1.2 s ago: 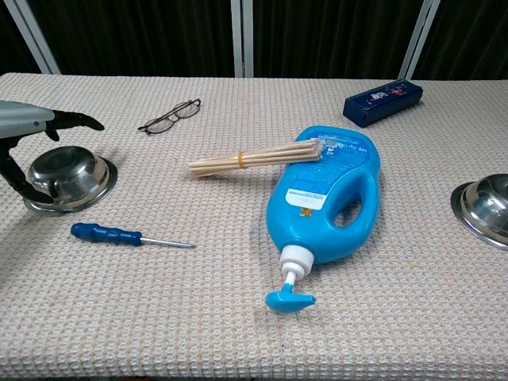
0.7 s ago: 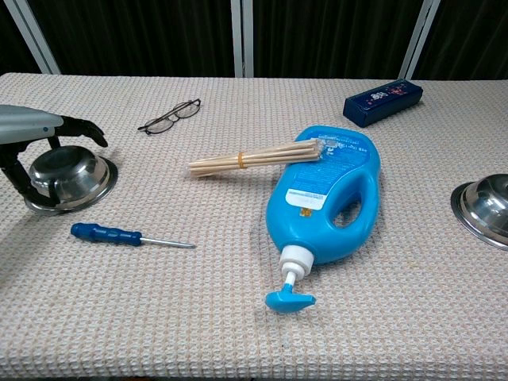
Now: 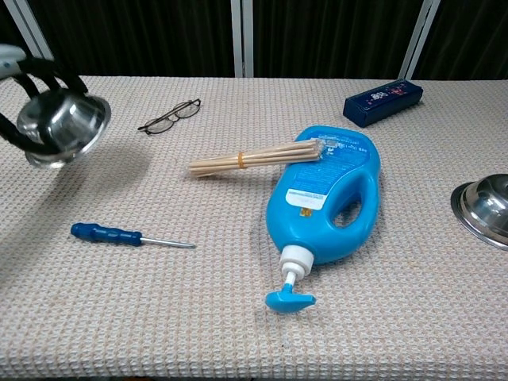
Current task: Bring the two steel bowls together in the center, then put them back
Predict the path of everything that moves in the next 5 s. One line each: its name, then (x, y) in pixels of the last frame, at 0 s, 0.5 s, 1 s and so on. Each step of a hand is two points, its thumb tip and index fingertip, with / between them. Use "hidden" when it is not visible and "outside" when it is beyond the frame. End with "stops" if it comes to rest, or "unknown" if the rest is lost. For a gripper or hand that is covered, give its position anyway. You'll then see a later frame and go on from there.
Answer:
steel bowl: (63, 128) (2, 32) hidden hidden hidden hidden hidden hidden hidden hidden hidden
steel bowl: (496, 211) (496, 211) (495, 211) (496, 210) (497, 186) (486, 91) hidden hidden hidden hidden hidden
right robot hand: outside outside (506, 226)/(476, 163) (506, 226)/(471, 176) (506, 206)/(479, 148) (506, 123)/(472, 40) outside outside outside outside outside

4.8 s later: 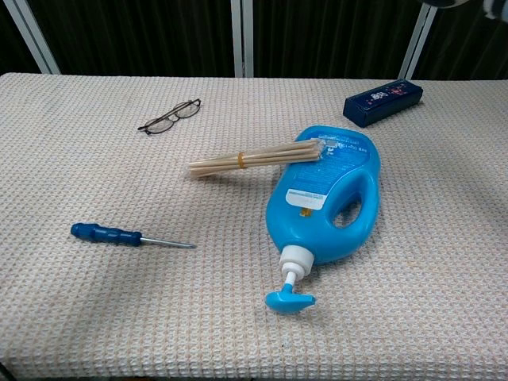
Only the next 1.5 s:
steel bowl: hidden (22, 65) (62, 152) (73, 172)
steel bowl: hidden (496, 38) (506, 173) (496, 205)
left robot hand: outside (14, 91)/(41, 19) (49, 175)/(90, 118) (37, 175)/(88, 94)

